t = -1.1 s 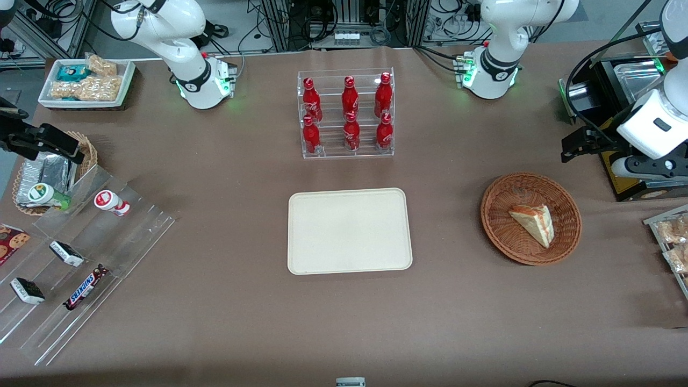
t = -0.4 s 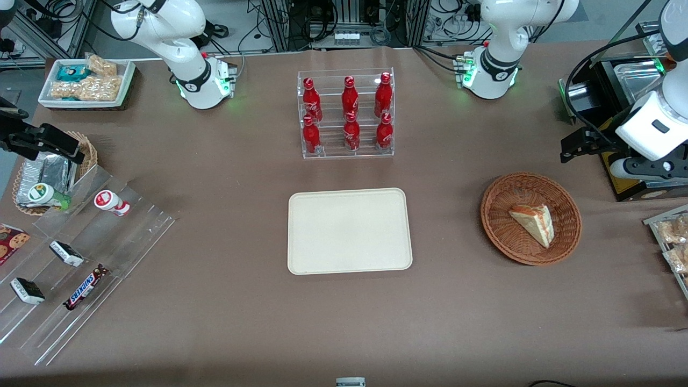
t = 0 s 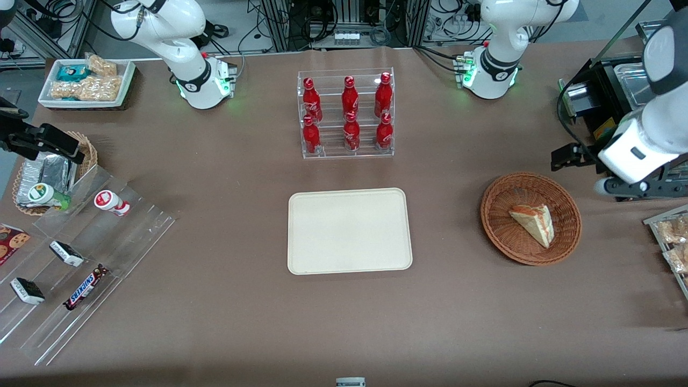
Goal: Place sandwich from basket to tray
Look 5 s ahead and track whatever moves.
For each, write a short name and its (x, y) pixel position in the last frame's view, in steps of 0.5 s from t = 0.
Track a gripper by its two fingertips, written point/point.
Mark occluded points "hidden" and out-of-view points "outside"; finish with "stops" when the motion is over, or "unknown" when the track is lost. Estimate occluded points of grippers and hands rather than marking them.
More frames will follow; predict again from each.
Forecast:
wrapped triangular sandwich: (534, 224) (534, 224) (534, 224) (533, 226) (531, 228) (530, 230) (450, 229) (378, 229) (347, 227) stops
gripper: (554, 168)/(595, 170) (555, 191)/(591, 189) (534, 202)/(565, 198) (534, 217)/(555, 199) (530, 224)/(542, 206) (530, 225)/(534, 220) (455, 222)/(459, 220) (376, 213)/(380, 211) (347, 213)/(352, 212) (348, 218)/(355, 217) (340, 216)/(369, 210)

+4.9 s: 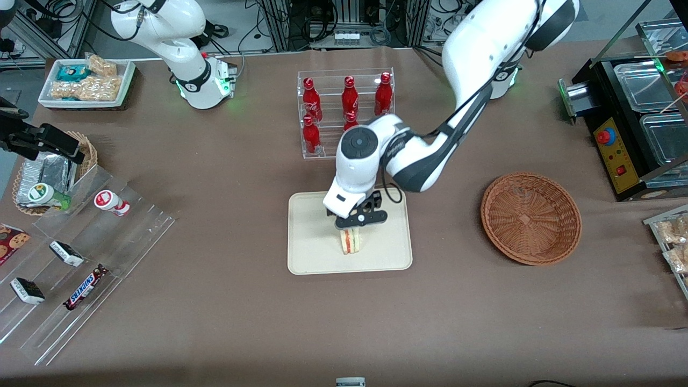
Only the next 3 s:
gripper: (339, 218)/(365, 213) (382, 217)/(416, 207) (457, 215)/(492, 207) (528, 190)/(566, 187) (572, 171)/(614, 171) (566, 168)/(610, 171) (570, 153)/(615, 157)

